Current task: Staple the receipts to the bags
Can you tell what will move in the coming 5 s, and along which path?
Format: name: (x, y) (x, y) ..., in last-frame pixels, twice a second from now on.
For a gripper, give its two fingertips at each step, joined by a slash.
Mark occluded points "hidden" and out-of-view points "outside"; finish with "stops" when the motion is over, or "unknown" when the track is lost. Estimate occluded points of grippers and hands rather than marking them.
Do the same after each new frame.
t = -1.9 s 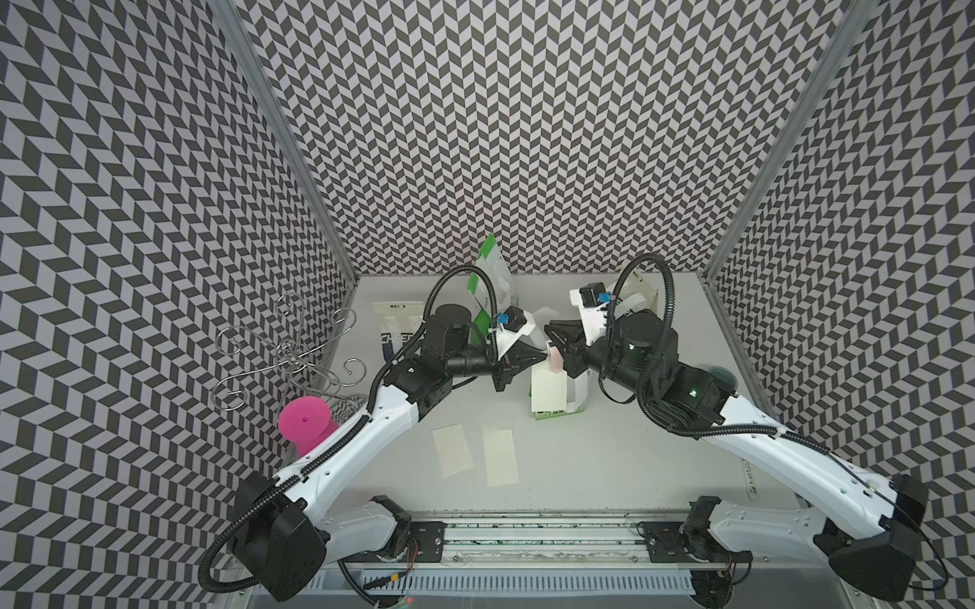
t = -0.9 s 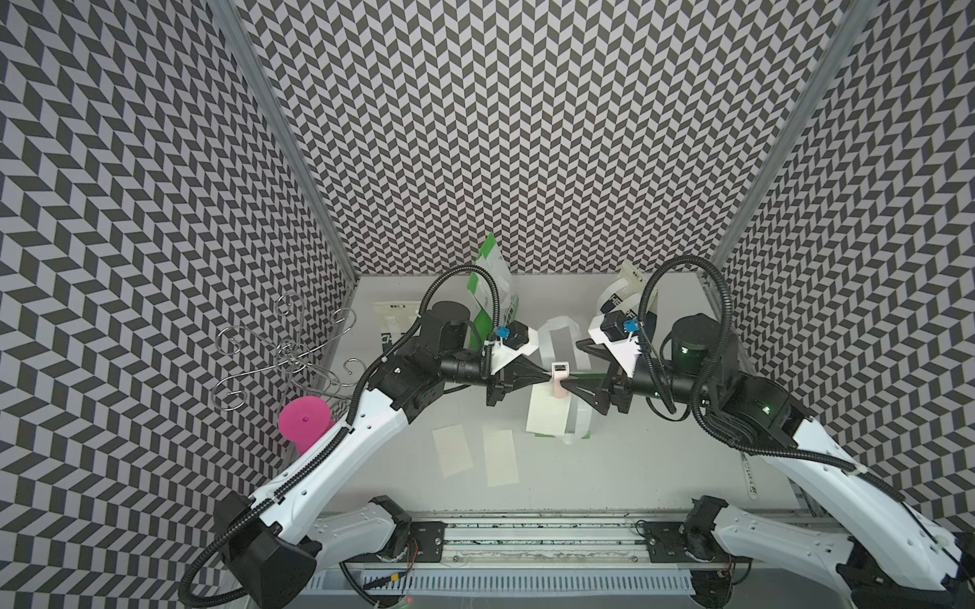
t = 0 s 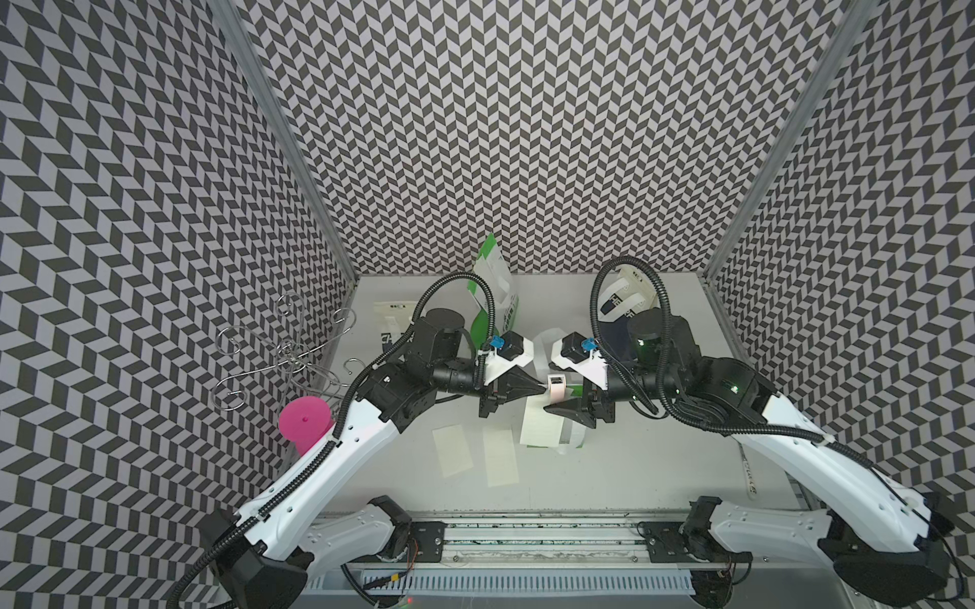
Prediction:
green and white bag: (559, 400) (556, 397) (561, 408) (562, 388) (561, 391) (562, 378) (559, 355) (556, 332) (556, 311) (557, 292) (558, 287)
white paper receipt: (542, 420) (535, 416) (544, 417) (551, 396) (553, 390) (556, 378) (556, 352) (556, 327) (558, 304) (562, 283) (561, 279)
small pink stapler: (556, 390) (551, 388) (551, 387) (556, 356) (553, 346) (561, 335) (585, 331) (609, 327) (617, 333) (614, 346) hidden
robot's left gripper: (545, 388)/(545, 390) (539, 390)/(539, 391) (541, 385)/(542, 386) (545, 363)/(546, 364) (542, 359)/(543, 360) (545, 347)/(546, 348) (548, 347)/(549, 348) (550, 328)/(551, 329) (550, 264)/(551, 265) (545, 259)/(560, 264) (534, 247)/(561, 255)
robot's right gripper: (545, 408)/(550, 369) (542, 396)/(544, 380) (539, 377)/(554, 343) (535, 365)/(555, 340) (537, 344)/(547, 336) (551, 328)/(562, 322) (565, 323)/(575, 319) (604, 308)/(615, 307) (614, 324)/(625, 322) (610, 336)/(621, 334) (581, 385)/(591, 383)

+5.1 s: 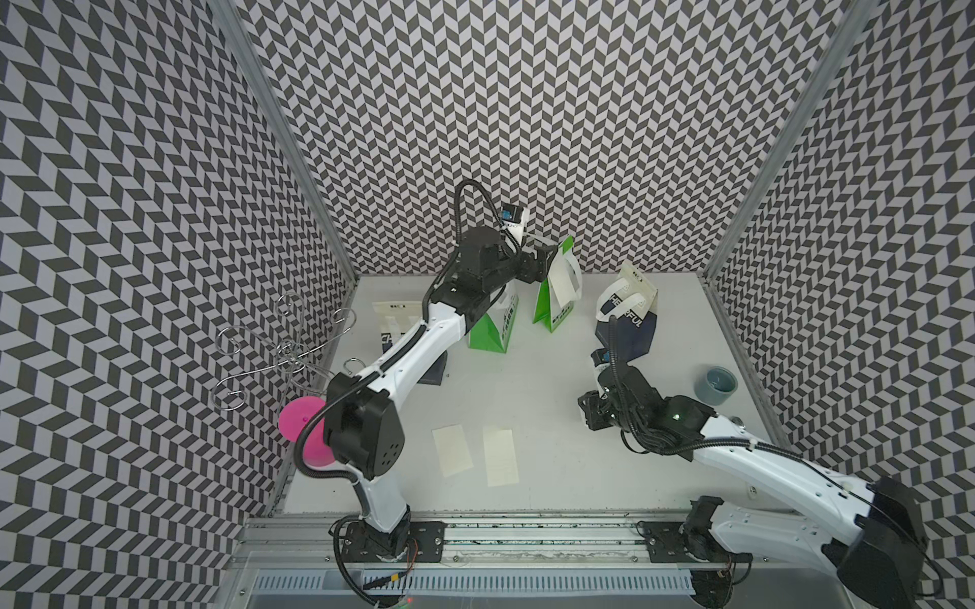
navy and white bag: (628, 315) (628, 315) (628, 315) (626, 317) (626, 317) (626, 309) (596, 292) (569, 330) (543, 367) (537, 378) (543, 375)
robot's left gripper: (528, 239)/(558, 248) (493, 300)/(528, 312) (475, 337)/(506, 353) (477, 350)/(508, 364) (477, 350)/(508, 364) (476, 345)/(509, 362) (461, 338)/(497, 356) (448, 339)/(485, 358) stops
robot's right gripper: (581, 400)/(590, 398) (584, 424)/(593, 423) (585, 338)/(620, 340) (634, 275)/(671, 284) (635, 287)/(653, 290) (654, 287)/(656, 287) (628, 281)/(630, 280) (559, 336)/(561, 334) (542, 350)/(543, 348) (536, 367)/(551, 343) (541, 355)/(560, 328)

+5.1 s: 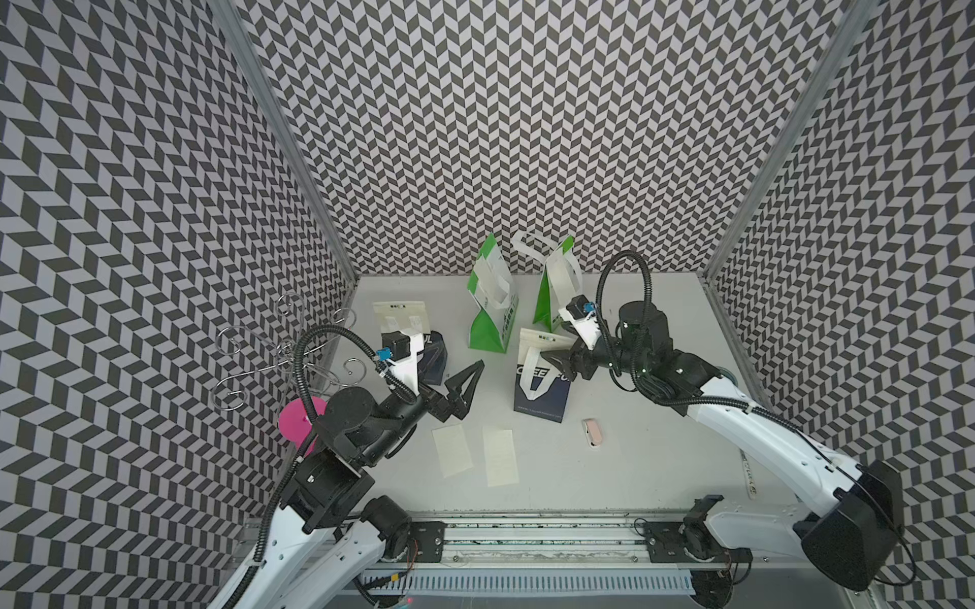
white paper receipt: (501, 457) (501, 457) (501, 457) (501, 457) (501, 457) (501, 457) (500, 461) (504, 452) (509, 434) (501, 427) (494, 420)
robot's left gripper: (445, 343)/(483, 362) (440, 339)/(480, 357) (403, 336)/(446, 353) (403, 344)/(446, 361) (407, 347)/(450, 364) (406, 348)/(448, 365) (412, 353)/(452, 370) (442, 378)/(471, 393) (476, 399)/(496, 409) (480, 402)/(495, 407) (485, 403)/(491, 404)
robot's right gripper: (541, 353)/(560, 327) (549, 327)/(573, 300) (498, 460)/(514, 418) (478, 489)/(503, 454) (482, 476)/(511, 447) (489, 471)/(507, 453) (494, 481)/(502, 470) (500, 463)/(509, 451) (503, 443)/(514, 431) (494, 432)/(505, 420) (495, 435)/(505, 424)

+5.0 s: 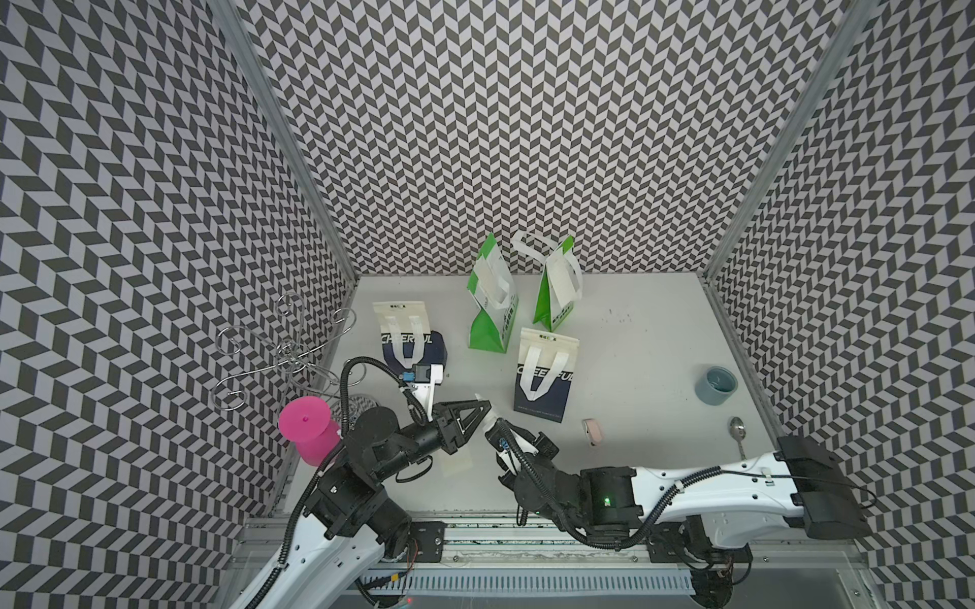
white paper receipt: (494, 420) (497, 413) (504, 423) (510, 438) (532, 401) (545, 375) (539, 374) stops
robot's left gripper: (485, 403)/(491, 404) (489, 403)/(490, 403) (495, 411)/(496, 411) (499, 424)/(499, 424) (493, 391)/(504, 414) (495, 327)/(512, 335) (525, 318)/(533, 329) (532, 322)/(536, 332) stops
robot's right gripper: (495, 435)/(505, 424) (492, 439)/(509, 421) (525, 427)/(547, 393) (519, 443)/(521, 423) (531, 401)/(532, 399) (549, 368)/(550, 367) (537, 362)/(538, 361) (540, 354)/(541, 353) stops

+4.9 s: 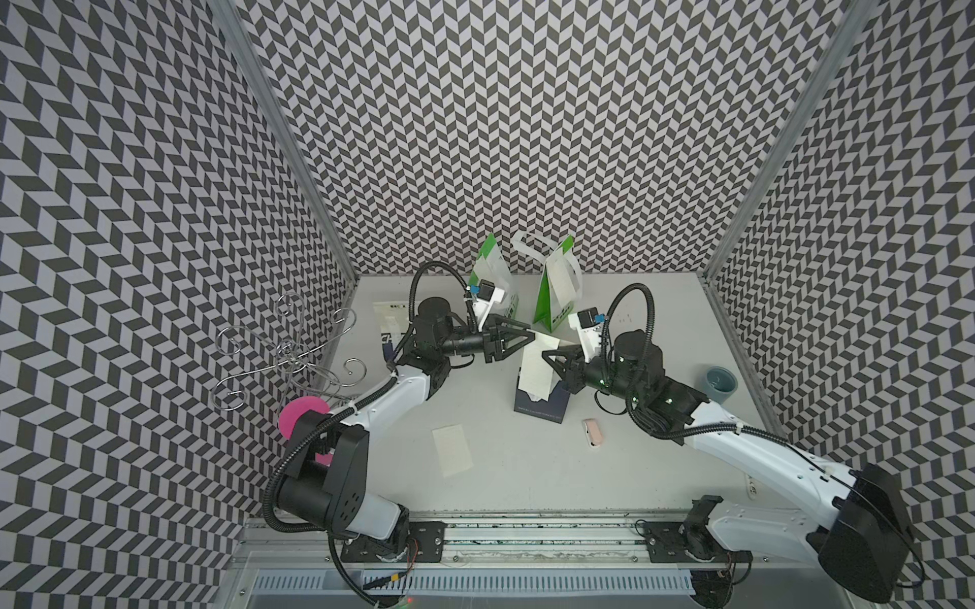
robot's right gripper: (543, 353)/(544, 353) (543, 354)/(544, 353) (545, 351)/(546, 351) (551, 348)/(551, 348) (549, 353)/(550, 353) (549, 354)/(550, 354) (549, 354)/(550, 353) (551, 350)/(562, 344) (567, 348)/(590, 342) (577, 395)/(602, 392) (585, 424)/(606, 422)

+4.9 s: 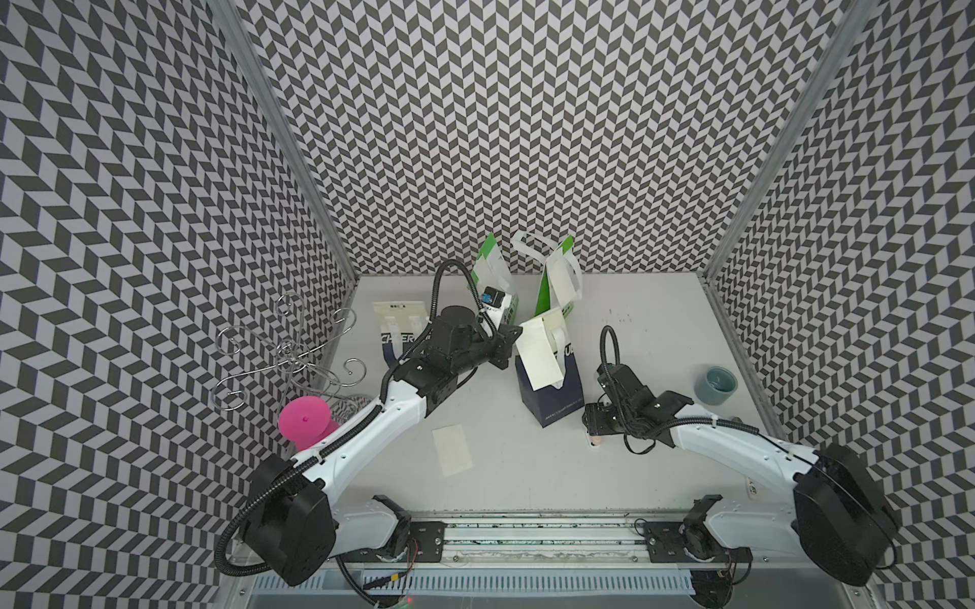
small pink stapler: (593, 432) (593, 432) (593, 432) (584, 409) (566, 335) (546, 320) (535, 315) (535, 317) (536, 319) (538, 322) (544, 326)
white paper receipt: (539, 353) (539, 353) (539, 353) (540, 355) (543, 361) (543, 363) (544, 364) (545, 365) (546, 368) stops
robot's right gripper: (584, 419)/(606, 418) (578, 425)/(596, 422) (584, 425)/(593, 423) (580, 409)/(589, 406) (554, 320)/(563, 318) (533, 303)/(542, 301) (528, 308)/(537, 306) (528, 309)/(537, 308) (531, 313)/(540, 311) (530, 315)/(540, 313) (538, 321)/(547, 318)

